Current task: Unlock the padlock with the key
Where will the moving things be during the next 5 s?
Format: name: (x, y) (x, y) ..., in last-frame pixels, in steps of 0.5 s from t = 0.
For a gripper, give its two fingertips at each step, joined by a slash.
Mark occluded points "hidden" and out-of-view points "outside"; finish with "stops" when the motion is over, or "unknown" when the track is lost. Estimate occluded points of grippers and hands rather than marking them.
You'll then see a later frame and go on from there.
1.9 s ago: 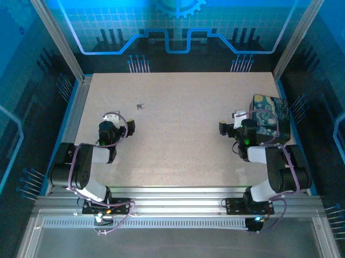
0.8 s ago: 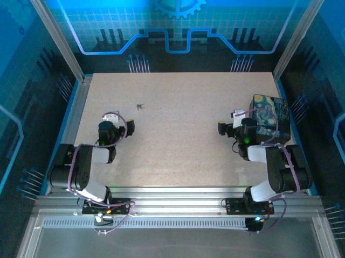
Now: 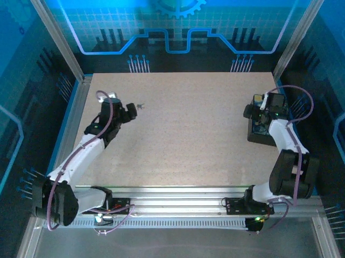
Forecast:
Starry Night patterned tin box: (268, 120) (264, 119) (229, 120) (203, 121) (202, 121) (195, 118) (191, 117) stops
robot's left gripper: (111, 113)/(130, 107) (127, 115)/(147, 112) (129, 119)/(149, 117) (127, 125)/(147, 122) (124, 122)/(143, 119) (125, 114)/(139, 109) (135, 107)/(139, 105) (137, 106)/(139, 105) (137, 107)/(137, 106) (137, 108)/(137, 108) (136, 101)/(143, 99)
robot's right gripper: (248, 111)/(264, 116) (240, 114)/(255, 119) (202, 117)/(215, 119) (183, 113)/(197, 116) (207, 131)/(221, 134) (189, 132)/(202, 133) (183, 134)/(193, 133) (180, 134)/(189, 132) stops

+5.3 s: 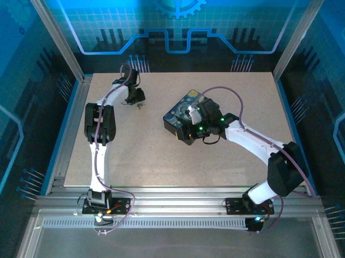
small keys on a ring: (141, 105) hidden hidden hidden hidden hidden hidden hidden hidden hidden (210, 157)
robot's left gripper: (136, 101)/(141, 99) (137, 104)/(141, 103) (137, 106)/(141, 104) (138, 109)/(143, 106) (141, 109)/(145, 108) (141, 108)/(142, 108) (139, 108)/(139, 108) (174, 120)/(175, 120) (206, 155)/(206, 155) (205, 154)/(212, 157) (187, 135)/(196, 137)
robot's right gripper: (178, 136)/(186, 134) (177, 135)/(185, 134) (176, 136)/(185, 134) (176, 135)/(185, 134) (176, 135)/(185, 134) (176, 136)/(185, 134) (178, 135)/(186, 134) (199, 128)/(208, 129) (225, 133)/(235, 138) (224, 136)/(233, 141) (210, 148)/(217, 150)

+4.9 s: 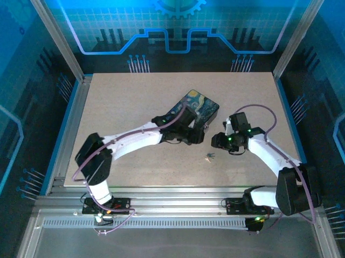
robot's left gripper: (193, 137)/(201, 138) (176, 142)/(184, 143) (176, 142)/(184, 143) (175, 142)/(183, 143) stops
robot's right gripper: (213, 144)/(220, 146) (206, 156)/(213, 157) (204, 155)/(213, 159) (207, 148)/(215, 152) (208, 148)/(216, 151) (207, 149)/(214, 151) (207, 149)/(209, 149) (204, 146)/(208, 146) (205, 148)/(210, 148) (207, 154)/(211, 153) (206, 152)/(207, 152)

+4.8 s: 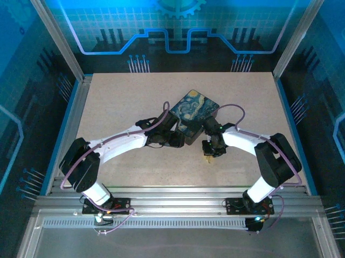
small keys on a ring: (209, 159) (206, 155) (198, 147) (188, 147) (186, 146) (184, 145) (184, 145) (183, 144) (183, 140) (183, 134) (182, 128)
robot's left gripper: (173, 141)/(181, 142) (173, 141)/(182, 142) (175, 138)/(183, 139) (178, 135)/(184, 136) (182, 136)/(186, 138) (184, 138)/(187, 139) (182, 137)/(185, 138) (183, 137)/(184, 137) (183, 134)/(184, 134) (180, 124)/(181, 124) (180, 122)/(180, 122)
robot's right gripper: (208, 153)/(210, 153) (205, 151)/(205, 151) (198, 144)/(198, 144) (190, 145)/(190, 145) (188, 145)/(188, 145) (186, 143)/(186, 143) (186, 141)/(186, 141) (186, 141)/(186, 141) (185, 140)/(188, 138) (188, 126)/(191, 127) (184, 123)/(186, 126)

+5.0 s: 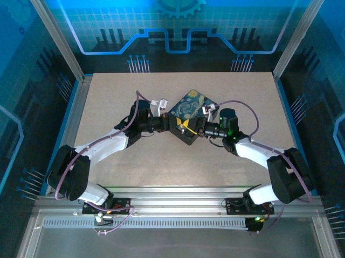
Starry Night patterned tin box: (191, 117) (191, 117) (191, 117) (191, 117) (191, 117) (191, 117) (191, 112) (190, 107) (190, 104) stops
small keys on a ring: (182, 128) (181, 128) (180, 126) (180, 124) (197, 124) (221, 125) (224, 127) (222, 130) (222, 129) (222, 127) (223, 125)
small metal padlock: hidden hidden hidden hidden (205, 128) hidden hidden (197, 121) hidden hidden hidden
robot's left gripper: (180, 122)/(180, 122) (179, 120)/(179, 120) (179, 118)/(179, 118) (179, 117)/(180, 117) (171, 124)/(178, 122) (193, 134)/(204, 136) (191, 138)/(203, 140) (171, 121)/(183, 120) (191, 126)/(205, 126) (190, 124)/(202, 122) (192, 121)/(199, 119)
robot's right gripper: (184, 123)/(186, 126) (182, 123)/(183, 124) (181, 123)/(181, 123) (182, 121)/(183, 121) (198, 123)/(198, 123) (225, 125)/(225, 125) (228, 127)/(228, 127) (222, 129)/(222, 129) (226, 130)/(226, 130) (228, 125)/(228, 125) (225, 124)/(225, 124)

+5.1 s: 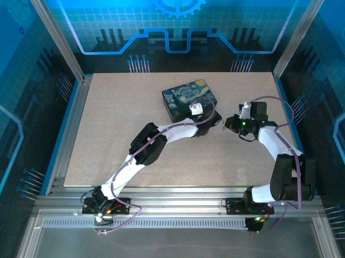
Starry Night patterned tin box: (189, 103) (187, 105) (181, 109) (178, 112) (178, 111) (177, 111) (177, 110) (176, 117) (174, 132) (174, 137) (170, 140)
small keys on a ring: (223, 125) (222, 126) (217, 128) (214, 129) (213, 128) (213, 127) (212, 127) (211, 128) (212, 132) (212, 135) (211, 137)
robot's left gripper: (192, 121)/(198, 120) (191, 121)/(195, 120) (180, 131)/(184, 131) (175, 136)/(185, 135) (179, 130)/(189, 129) (179, 127)/(185, 126) (180, 126)/(184, 126) (173, 133)/(178, 133) (170, 147)/(176, 146) (170, 150)/(176, 149) (168, 148)/(174, 146)
robot's right gripper: (225, 124)/(225, 124) (223, 124)/(223, 124) (219, 126)/(219, 126) (214, 129)/(214, 129) (215, 129)/(215, 129) (215, 126)/(215, 126) (214, 126)/(214, 126) (213, 127)/(213, 127) (214, 130)/(214, 130) (213, 133)/(213, 133) (213, 136)/(213, 136)

